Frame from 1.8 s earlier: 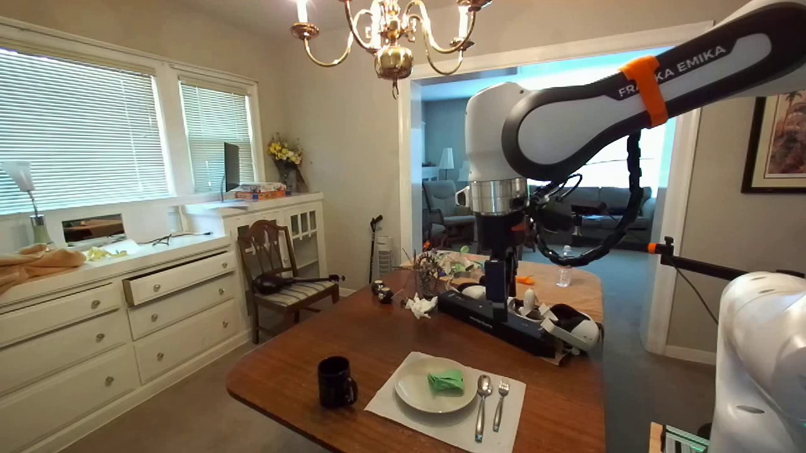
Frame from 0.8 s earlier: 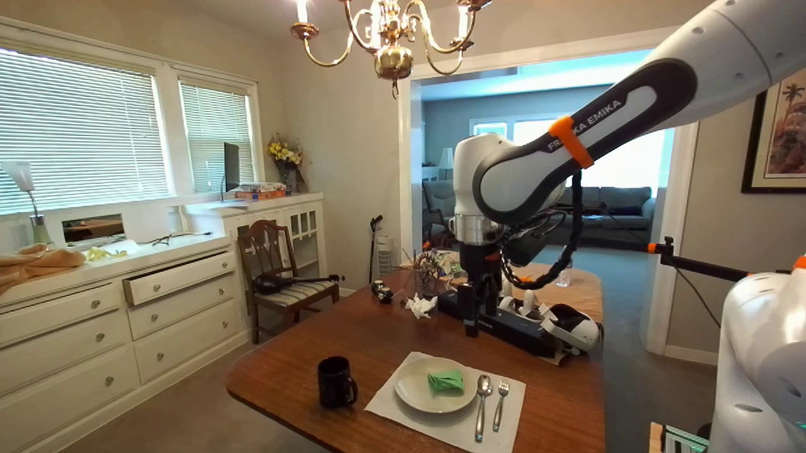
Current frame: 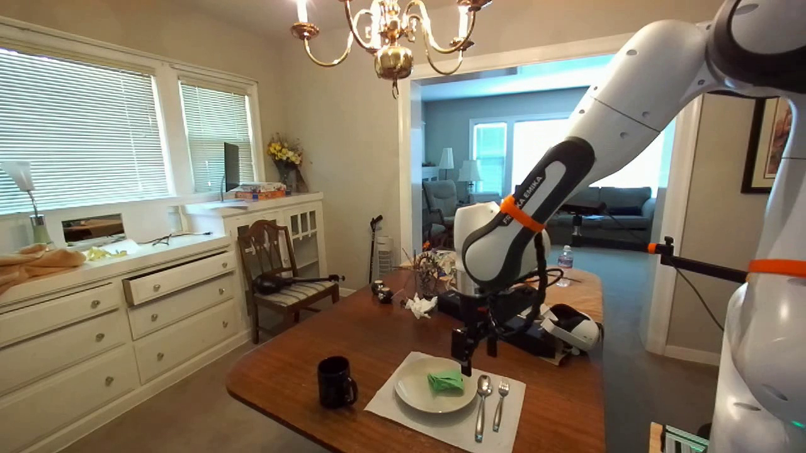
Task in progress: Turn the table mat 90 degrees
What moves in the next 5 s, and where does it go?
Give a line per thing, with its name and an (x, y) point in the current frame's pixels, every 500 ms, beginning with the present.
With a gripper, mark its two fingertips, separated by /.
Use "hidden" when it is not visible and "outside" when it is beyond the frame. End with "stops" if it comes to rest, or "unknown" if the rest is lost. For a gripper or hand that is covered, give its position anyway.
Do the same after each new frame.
metal spoon: (482, 404) (482, 404) (482, 404) (482, 404) (482, 404) (482, 404) (482, 404) (483, 403) (487, 397) (492, 389) (493, 380)
metal fork: (500, 404) (500, 404) (500, 404) hidden hidden hidden hidden hidden hidden (508, 387) (506, 377)
gripper: (491, 356)/(468, 374) (494, 367)/(471, 386) (504, 393)/(481, 413) (503, 423)/(494, 431) (493, 438)/(493, 438) (493, 450)/(493, 450) (492, 450)/(491, 450) (495, 447)/(495, 447) (509, 437)/(509, 438) (524, 426)/(524, 427) (532, 411)/(532, 411)

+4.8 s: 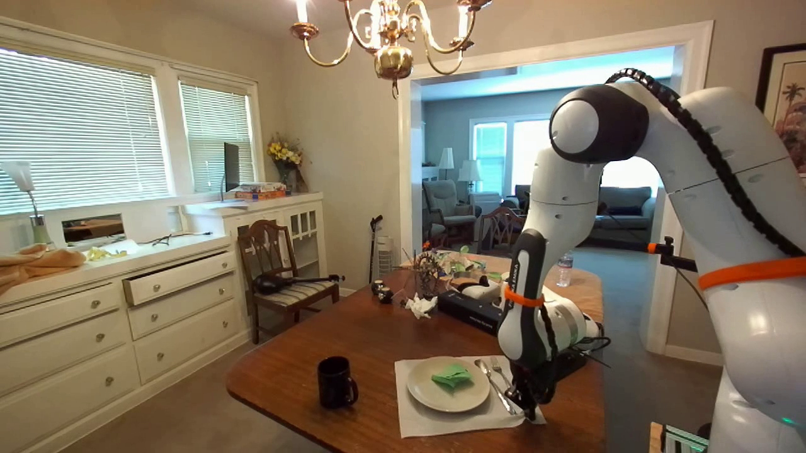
metal spoon: (494, 384) (492, 376) (491, 369) (486, 361) stops
metal fork: (508, 381) (503, 372) (496, 363) (487, 355) (482, 351) (482, 351) (482, 351) (482, 351) hidden hidden hidden
gripper: (530, 418)/(529, 418) (534, 402)/(533, 402) (532, 387)/(532, 387) (527, 373)/(527, 373) (526, 360)/(525, 360) (529, 363)/(529, 363) (505, 387)/(504, 387) (481, 403)/(481, 403) (474, 412)/(474, 412) (473, 426)/(473, 426) (472, 426)/(472, 426)

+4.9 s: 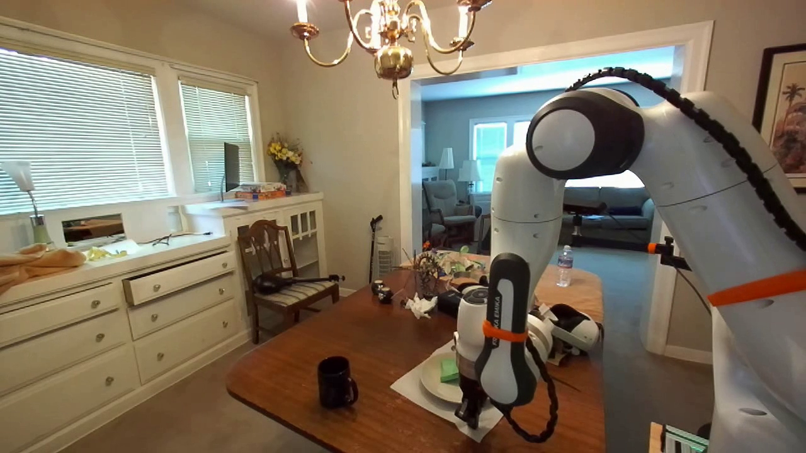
white table mat: (465, 385) (471, 391) (477, 396) (476, 400) (475, 404) (476, 405) stops
cream plate: (461, 377) (467, 384) (472, 391) (473, 395) (474, 399) (475, 400) stops
green packet: (456, 370) (460, 376) (463, 383) (464, 386) (466, 389) (467, 390) stops
gripper: (472, 425)/(472, 426) (486, 431)/(486, 432) (507, 444)/(507, 444) (506, 446)/(505, 446) outside outside outside outside outside outside outside

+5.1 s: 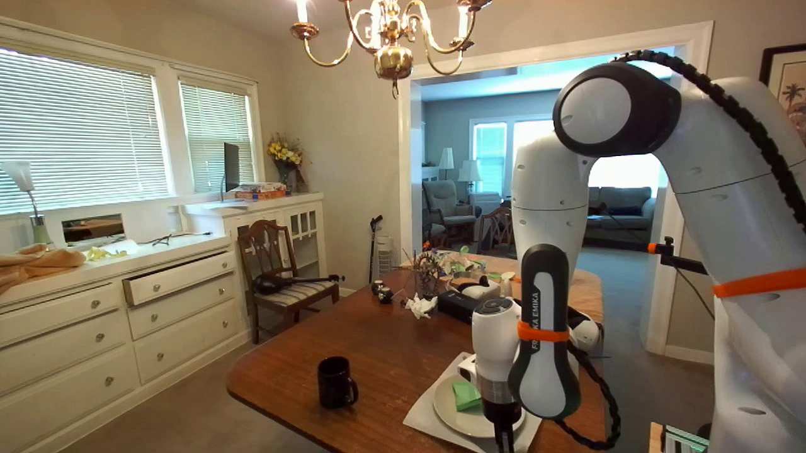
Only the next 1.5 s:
gripper: outside outside (526, 439)/outside (556, 384)/(548, 406)

